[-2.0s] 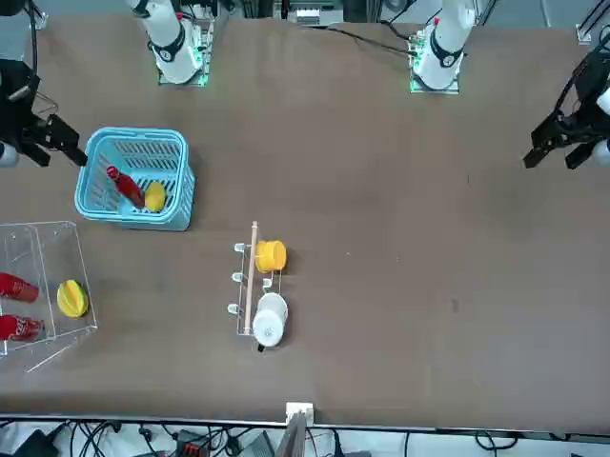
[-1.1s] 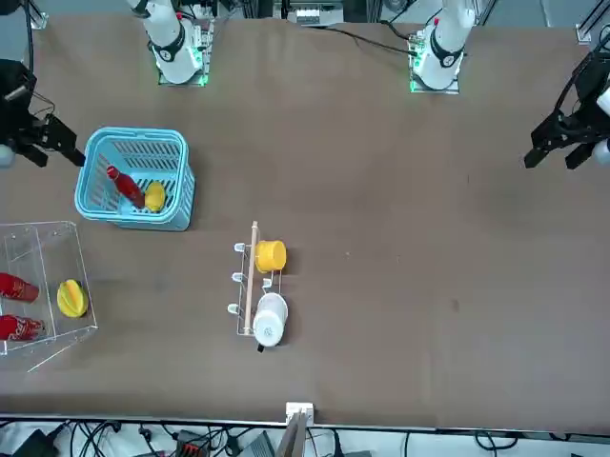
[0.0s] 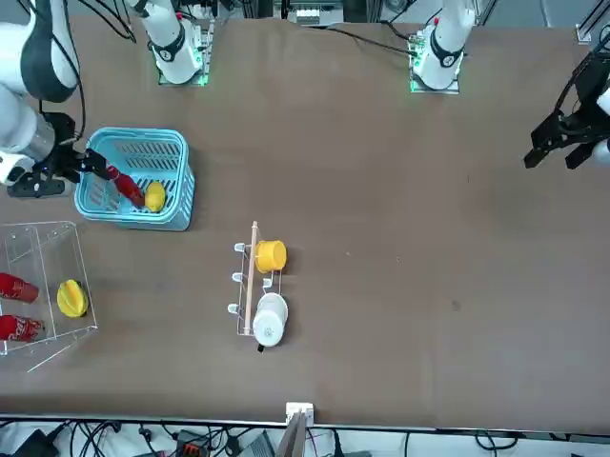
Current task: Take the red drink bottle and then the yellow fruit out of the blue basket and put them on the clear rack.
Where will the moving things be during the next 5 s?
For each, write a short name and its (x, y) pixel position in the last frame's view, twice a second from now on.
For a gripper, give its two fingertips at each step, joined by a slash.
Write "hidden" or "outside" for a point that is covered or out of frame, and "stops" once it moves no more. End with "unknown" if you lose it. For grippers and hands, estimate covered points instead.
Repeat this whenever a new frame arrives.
red drink bottle: (126, 188) (126, 188) (126, 188) (126, 188) (126, 188) (126, 188) (116, 183) (83, 171) (48, 173) (29, 192) (14, 219)
left gripper: (106, 181)/(113, 172) (113, 181)/(121, 172) (117, 180)/(125, 172) (119, 181)/(127, 173) (120, 182)/(128, 174) (121, 181)/(127, 175) (107, 174)/(112, 169) (71, 158)/(77, 151) (37, 157)/(43, 151) (26, 164)/(32, 158) outside

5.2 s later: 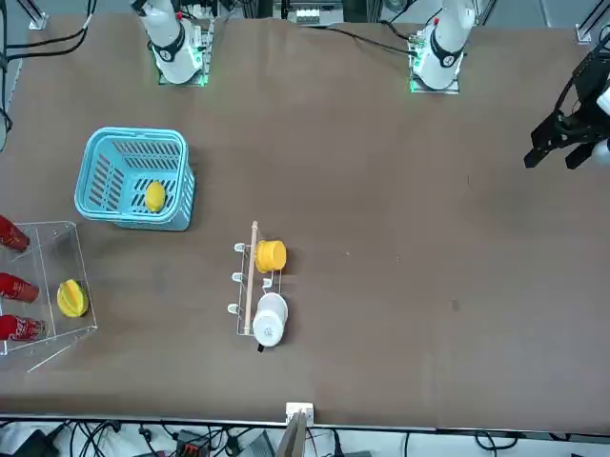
red drink bottle: (6, 232) (5, 239) (5, 239) (6, 242) stops
left gripper: outside outside outside outside outside outside outside (81, 206)/(86, 199) (106, 196)/(112, 190) (129, 189)/(135, 182) (141, 191)/(147, 184)

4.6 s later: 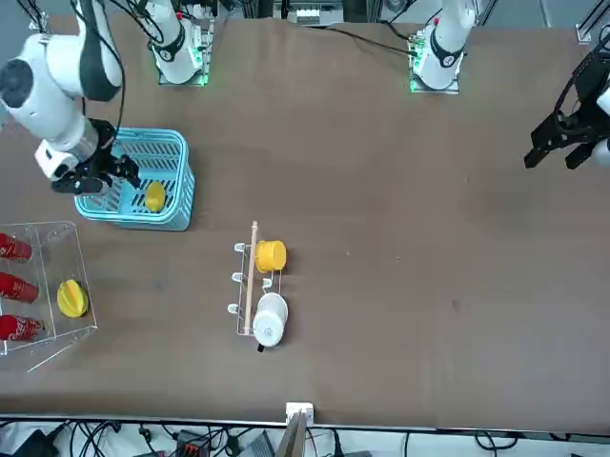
yellow lemon: (154, 196) (154, 196) (154, 196) (154, 196) (154, 196) (154, 197) (154, 198) (153, 198) (151, 198) (149, 198) (129, 184)
left gripper: (134, 188)/(140, 181) (143, 192)/(149, 186) (152, 197)/(158, 190) (155, 199)/(161, 192) (157, 201)/(164, 193) (155, 204)/(167, 197) (152, 206)/(169, 199) (152, 207)/(168, 200) (151, 206)/(166, 200) (149, 206)/(164, 200) (129, 191)/(144, 183)

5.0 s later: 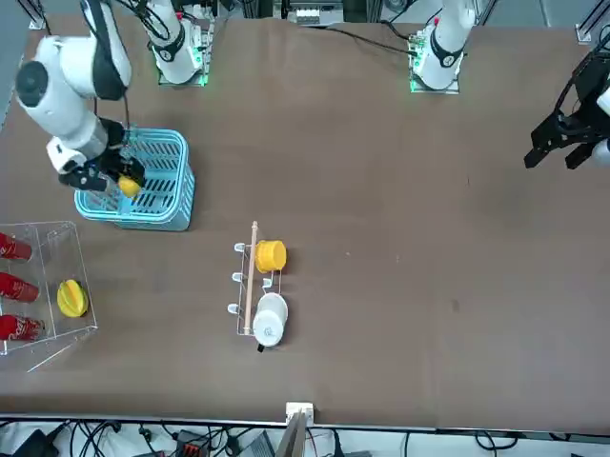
yellow lemon: (129, 184) (91, 175) (65, 203) (50, 227) (51, 246) (61, 254) (65, 257) (64, 258) (65, 264) stops
left gripper: (129, 191)/(144, 183) (96, 184)/(111, 173) (71, 210)/(85, 197) (57, 234)/(68, 221) (57, 253)/(65, 241) (67, 262)/(74, 248) (70, 265)/(77, 249) (70, 267)/(77, 248) (67, 261)/(74, 246) (64, 254)/(72, 243) (64, 240)/(71, 233)

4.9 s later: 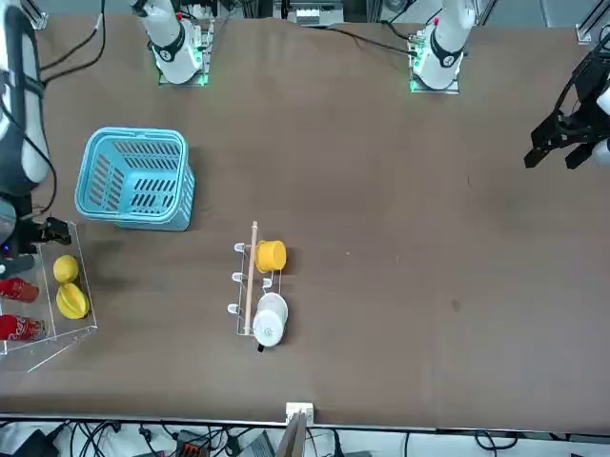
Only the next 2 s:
left gripper: (63, 246)/(71, 239) (65, 223)/(72, 215) (71, 196)/(76, 188) (77, 166)/(82, 159) (79, 153)/(84, 146)

